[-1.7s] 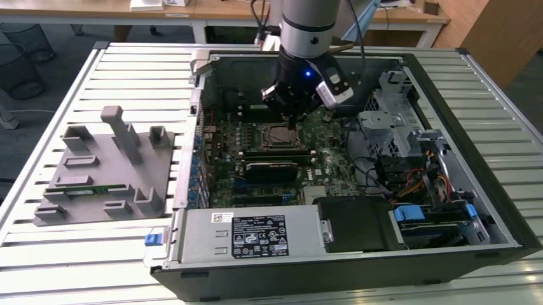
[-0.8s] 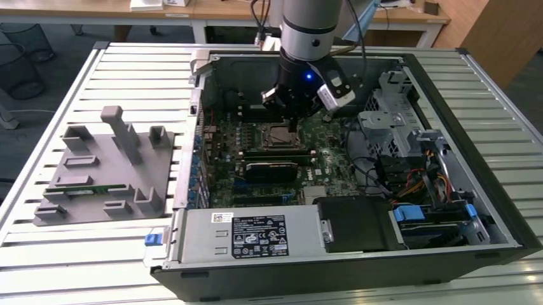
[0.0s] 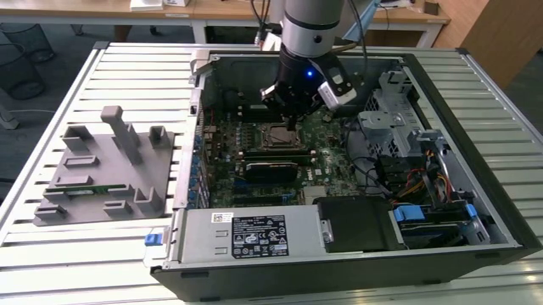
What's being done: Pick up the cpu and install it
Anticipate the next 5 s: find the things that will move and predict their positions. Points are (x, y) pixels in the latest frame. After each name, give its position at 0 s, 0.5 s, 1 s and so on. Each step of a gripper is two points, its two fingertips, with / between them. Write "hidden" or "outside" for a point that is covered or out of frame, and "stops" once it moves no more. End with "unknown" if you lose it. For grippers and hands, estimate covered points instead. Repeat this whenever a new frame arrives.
gripper: (289, 132)/(289, 132) (290, 135)/(289, 135) (290, 139)/(290, 139) (289, 138)/(289, 138) (289, 138)/(288, 138) (287, 140)/(287, 140) (283, 141)/(282, 141) (282, 142)/(282, 142) (281, 142)/(280, 142) (278, 142)/(278, 142) (275, 144)/(275, 144)

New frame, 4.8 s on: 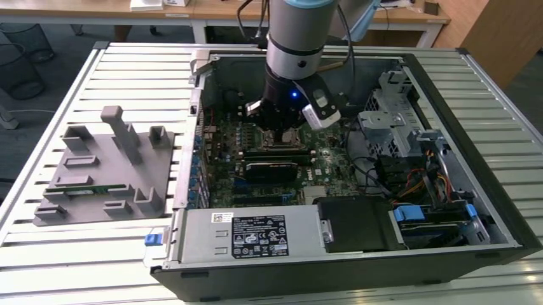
gripper: (276, 143)/(276, 143) (274, 144)/(274, 144) (274, 144)/(273, 144) (272, 147)/(272, 147) (271, 147)/(270, 147) (271, 148)/(270, 148) (270, 148)/(270, 148) (270, 150)/(270, 150) stops

